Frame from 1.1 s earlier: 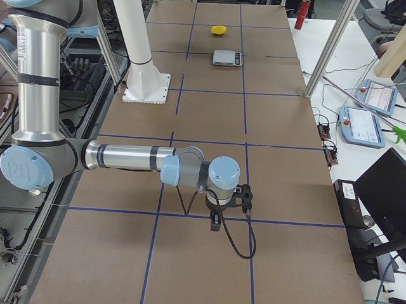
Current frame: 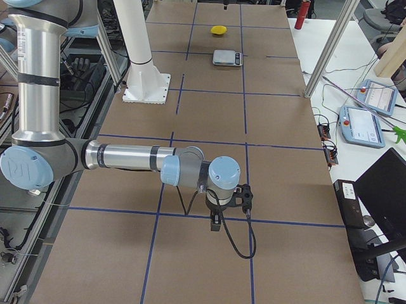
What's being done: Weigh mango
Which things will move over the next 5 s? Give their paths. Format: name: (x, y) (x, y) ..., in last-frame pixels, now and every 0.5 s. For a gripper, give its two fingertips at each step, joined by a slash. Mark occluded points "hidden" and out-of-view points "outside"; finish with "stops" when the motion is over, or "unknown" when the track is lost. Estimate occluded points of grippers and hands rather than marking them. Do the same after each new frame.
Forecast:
yellow mango: (218, 30) (218, 30) (218, 30) (221, 32) (226, 37) (231, 41) (229, 49) (229, 53) stops
right gripper: (225, 9)/(225, 6) (222, 19)/(222, 15) (219, 29)/(220, 25) (220, 36)/(221, 31) (226, 40)/(226, 36) (231, 45)/(231, 40) (229, 52)/(229, 48) (231, 50)/(231, 46) (235, 45)/(235, 41) outside outside

